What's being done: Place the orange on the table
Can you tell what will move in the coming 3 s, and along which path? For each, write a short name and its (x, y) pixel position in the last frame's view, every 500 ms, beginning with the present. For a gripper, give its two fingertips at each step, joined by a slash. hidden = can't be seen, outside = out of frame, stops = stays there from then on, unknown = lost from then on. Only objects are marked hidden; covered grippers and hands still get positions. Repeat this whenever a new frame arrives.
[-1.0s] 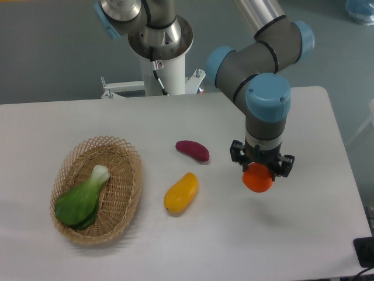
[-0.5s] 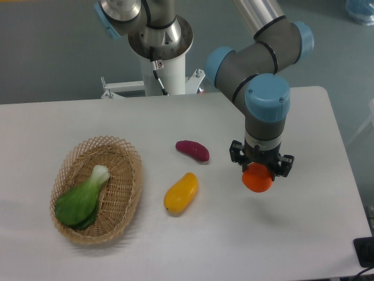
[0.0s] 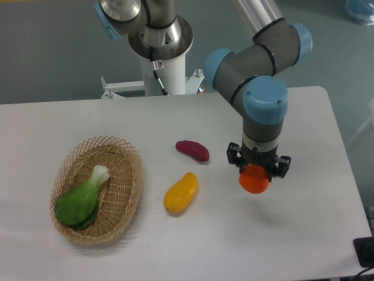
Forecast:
orange: (255, 179) (240, 178) (234, 180) (232, 180) stops
gripper: (271, 178)/(246, 171) (254, 177)/(230, 171) (244, 174)/(222, 168) (245, 173)/(215, 165) (257, 177)/(224, 170) (273, 178)/(238, 171) (282, 177)/(248, 164)

